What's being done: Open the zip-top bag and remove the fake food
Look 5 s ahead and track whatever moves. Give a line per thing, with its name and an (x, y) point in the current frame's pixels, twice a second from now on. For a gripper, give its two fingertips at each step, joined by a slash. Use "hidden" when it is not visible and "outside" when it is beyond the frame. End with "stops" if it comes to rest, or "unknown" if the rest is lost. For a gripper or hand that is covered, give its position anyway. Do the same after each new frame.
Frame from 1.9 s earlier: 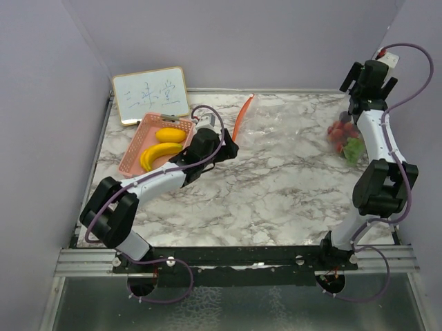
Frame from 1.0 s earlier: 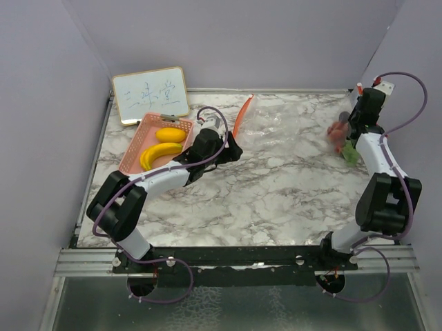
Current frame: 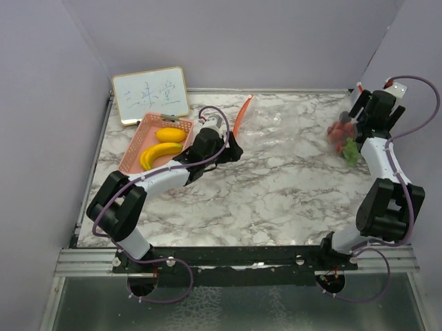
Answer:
clear zip-top bag with fake fruit: (354, 128) (354, 128) (354, 128) (354, 128) (354, 128) (354, 128) (354, 128) (354, 128) (354, 128) (353, 129) (330, 135)
green fake grapes: (354, 150) (354, 150) (354, 150) (354, 150) (354, 150) (354, 150) (354, 150) (354, 150) (354, 150) (352, 151) (331, 161)
red fake fruit cluster: (342, 135) (342, 135) (342, 135) (342, 135) (342, 135) (342, 135) (342, 135) (342, 135) (342, 135) (341, 136) (324, 142)
dark fake plum: (345, 117) (345, 117) (345, 117) (345, 117) (345, 117) (345, 117) (345, 117) (345, 117) (345, 117) (345, 117) (326, 124)
robot's right gripper: (361, 109)/(383, 119) (365, 115)/(372, 118) (357, 113)/(361, 114) (370, 104)/(393, 118) (367, 113)/(386, 125) (369, 117)/(369, 117) (361, 112)/(375, 119) (371, 118)/(392, 135) (377, 127)/(394, 147) (365, 132)/(367, 134) (329, 137)/(329, 137)

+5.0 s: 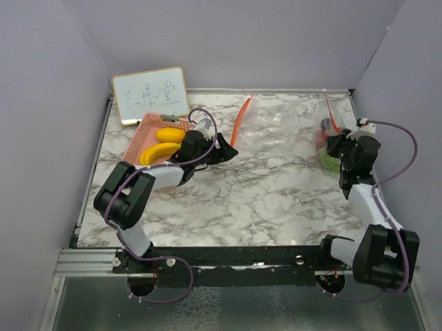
clear zip-top bag with fake fruit: (329, 135) (311, 145) (299, 148) (287, 152) (275, 156) (275, 159) (275, 162) (277, 164) (264, 165) (263, 172) (263, 174)
empty clear zip-top bag: (267, 124) (262, 125) (260, 124) (258, 123) stops
green fake grapes: (331, 161) (318, 170) (309, 173) (300, 177) (291, 180) (291, 185) (291, 189) (291, 191) (271, 181) (266, 182) (267, 183)
red fake fruit cluster: (324, 142) (306, 151) (294, 157) (283, 162) (271, 168) (271, 173) (270, 177) (270, 177) (251, 168) stops
dark fake plum: (326, 124) (302, 133) (287, 139) (272, 145) (258, 150) (256, 155) (256, 158) (257, 159) (242, 153) hidden hidden
dark fake plum: hidden (318, 139) (304, 143) (290, 147) (276, 150) (275, 155) (274, 159) (275, 160) (255, 152) (255, 167) (257, 172)
robot's left gripper: (225, 155)/(237, 152) (231, 159)/(243, 156) (229, 150)/(243, 148) (231, 132)/(243, 140) (242, 143)/(248, 154) (241, 130)/(246, 144) (249, 126)/(250, 137) (253, 134)/(253, 134) (244, 139)/(244, 139) (247, 151)/(247, 151) (248, 155)/(248, 155)
robot's right gripper: (329, 137)/(330, 137) (311, 153)/(311, 153) (302, 150)/(302, 150) (290, 153)/(290, 153) (287, 154)/(287, 153) (288, 157)/(288, 156) (288, 158)/(288, 158) (288, 159)/(288, 158) (286, 154)/(293, 145) (276, 154)/(286, 143) (234, 146)/(241, 140)

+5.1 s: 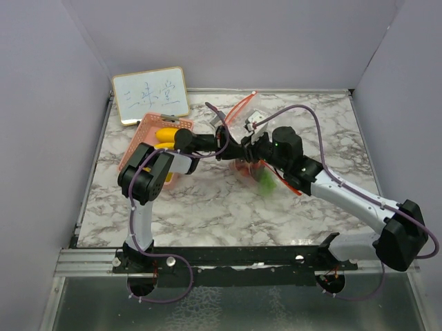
red fake fruit cluster: (248, 169) (248, 169) (249, 169) (249, 169) (249, 168) (248, 168) (248, 169) (247, 171) (250, 172) (251, 172) (243, 177)
dark fake plum: (257, 172) (257, 172) (257, 172) (257, 172) (257, 172) (256, 172) (255, 171) (254, 169) (254, 163) (250, 156) (243, 160)
robot's left gripper: (248, 154)/(248, 154) (248, 155)/(248, 155) (247, 155)/(247, 155) (246, 155)/(246, 155) (244, 155)/(244, 155) (244, 154)/(244, 154) (243, 154)/(243, 154) (242, 152)/(242, 153) (241, 144)/(239, 155) (240, 138)/(237, 156) (240, 137)/(237, 156)
robot's right gripper: (237, 144)/(242, 140) (247, 136)/(250, 134) (239, 142)/(244, 138) (238, 144)/(242, 141) (243, 139)/(245, 138) (245, 139)/(251, 135) (239, 152)/(247, 144) (240, 150)/(241, 150) (244, 147)/(245, 147) (250, 142)/(250, 141) (246, 142)/(246, 141)

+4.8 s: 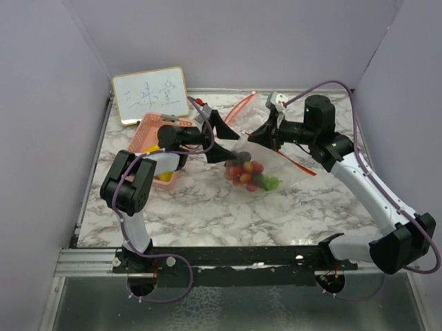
clear zip-top bag with fake fruit: (268, 168) (266, 174) (265, 176) (265, 176) (265, 176) (264, 176) (264, 176) (264, 176) (260, 172) (249, 161) (239, 151)
green fake grapes: (269, 183) (268, 188) (268, 189) (268, 189) (268, 190) (267, 190) (267, 190) (267, 190) (264, 188) (255, 181) (247, 173)
red fake fruit cluster: (244, 174) (243, 182) (243, 182) (243, 182) (243, 182) (242, 182) (242, 182) (243, 181) (242, 177) (237, 166) (231, 158)
dark fake plum: (233, 161) (231, 169) (231, 167) (232, 166) (232, 167) (232, 166) (233, 165) (234, 164) (232, 159) (227, 147) (221, 137)
dark fake plum: (244, 157) (241, 165) (242, 165) (243, 165) (242, 165) (242, 164) (243, 163) (244, 163) (243, 159) (239, 150) (234, 142)
robot's left gripper: (240, 137)/(237, 156) (242, 137)/(238, 156) (247, 149)/(246, 152) (247, 151)/(247, 151) (247, 152)/(247, 152) (248, 151)/(248, 151) (248, 151)/(248, 151) (248, 151)/(248, 151) (243, 144)/(243, 144) (232, 129)/(232, 129) (219, 115)/(219, 115)
robot's right gripper: (248, 138)/(248, 137) (243, 152)/(243, 151) (243, 152)/(243, 151) (245, 150)/(246, 144) (243, 149)/(249, 136) (243, 144)/(245, 140) (241, 142)/(244, 135) (242, 139)/(242, 139) (247, 140)/(248, 139) (259, 154)/(260, 154) (271, 162)/(271, 161)

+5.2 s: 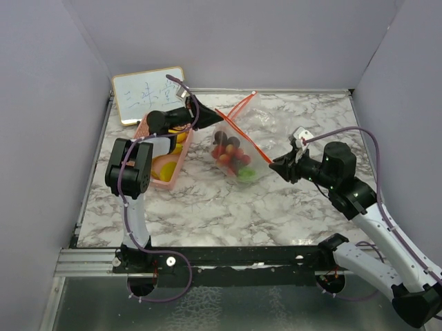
clear zip-top bag with fake fruit: (239, 151) (241, 164) (241, 165) (243, 165) (248, 162) (261, 158) (263, 158) (263, 158) (258, 158) (238, 157) (227, 160)
green fake grapes: (246, 174) (240, 177) (240, 179) (240, 179) (248, 178) (269, 174) (271, 174) (271, 174) (263, 178) (231, 177) (211, 175)
red fake fruit cluster: (231, 158) (232, 156) (233, 157) (233, 158) (238, 161) (258, 161) (260, 161) (261, 162) (255, 160) (232, 159) (217, 161)
dark fake plum: (220, 137) hidden hidden hidden hidden (249, 147) (251, 148) (251, 148) hidden hidden hidden
dark fake plum: (233, 142) hidden hidden hidden (243, 145) (259, 148) (261, 148) (260, 148) (251, 144) hidden hidden
robot's left gripper: (222, 116)/(222, 116) (241, 138)/(241, 138) (242, 140)/(242, 140) (242, 140)/(242, 140) (243, 134)/(242, 145) (234, 135)/(238, 143) (242, 137)/(254, 143) (248, 160)/(260, 161) (249, 157)/(249, 157) (213, 133)/(213, 133) (235, 145)/(235, 145)
robot's right gripper: (270, 164)/(272, 161) (261, 161)/(268, 154) (254, 162)/(261, 155) (258, 156)/(261, 154) (263, 150)/(264, 150) (269, 132)/(269, 132) (268, 132)/(269, 132) (269, 132)/(270, 131) (268, 135)/(269, 135) (239, 137)/(240, 136) (257, 160)/(258, 159)

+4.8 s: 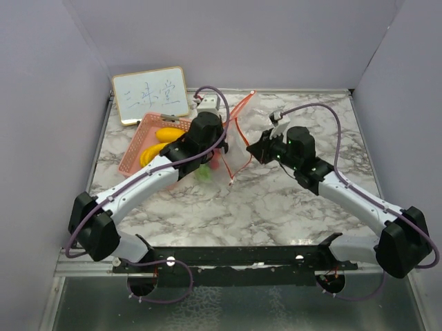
clear zip-top bag with fake fruit: (222, 156) (234, 168) (234, 168) (233, 168) (232, 168) (234, 168) (234, 169) (234, 171) (238, 173) (243, 174) (244, 174)
green fake grapes: (203, 173) (224, 178) (224, 178) (223, 178) (223, 178) (225, 178) (223, 180) (222, 180) (229, 179) (254, 173) (268, 158)
red fake fruit cluster: (213, 159) (224, 165) (224, 165) (224, 165) (224, 165) (224, 165) hidden hidden hidden (229, 169) (230, 170)
robot's left gripper: (224, 132)/(224, 132) (246, 150)/(246, 150) (250, 152)/(250, 152) (249, 152)/(249, 152) (249, 153)/(249, 153) (253, 152)/(253, 152) (252, 155)/(252, 155) (251, 158)/(251, 158) (253, 158)/(253, 158) (256, 160)/(256, 160) (256, 161)/(257, 161)
robot's right gripper: (247, 147)/(247, 147) (268, 161)/(281, 159) (251, 163)/(251, 163) (233, 171)/(233, 171) (232, 171)/(233, 170) (233, 172)/(234, 171) (232, 176)/(238, 176) (231, 180)/(232, 180) (238, 172)/(239, 172) (259, 163)/(261, 163) (276, 148)/(277, 148)

